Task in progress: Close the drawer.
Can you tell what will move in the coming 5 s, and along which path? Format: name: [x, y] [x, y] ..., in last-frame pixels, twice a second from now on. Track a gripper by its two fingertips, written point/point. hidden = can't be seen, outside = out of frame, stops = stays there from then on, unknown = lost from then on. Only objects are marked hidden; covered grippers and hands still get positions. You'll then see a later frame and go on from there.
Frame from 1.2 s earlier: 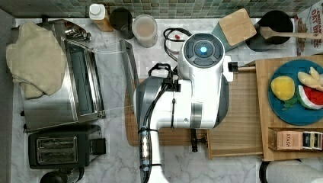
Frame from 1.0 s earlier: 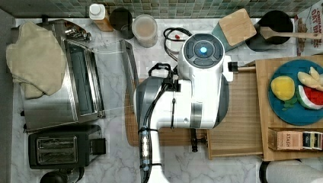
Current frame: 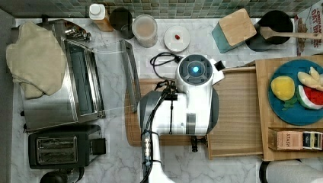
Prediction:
wooden drawer with black handle: [233, 112] [233, 112] [233, 112] [233, 112] [233, 112] [233, 112] [237, 112] [253, 111] [273, 110] [287, 108] [287, 108]
gripper: [191, 93]/[187, 92] [185, 106]/[180, 106] [180, 108]/[176, 107] [180, 106]/[176, 105] [180, 104]/[176, 104] [181, 107]/[177, 106] [192, 103]/[187, 104] [202, 102]/[198, 102] [229, 101]/[225, 102] [244, 102]/[240, 103] [245, 102]/[240, 103]

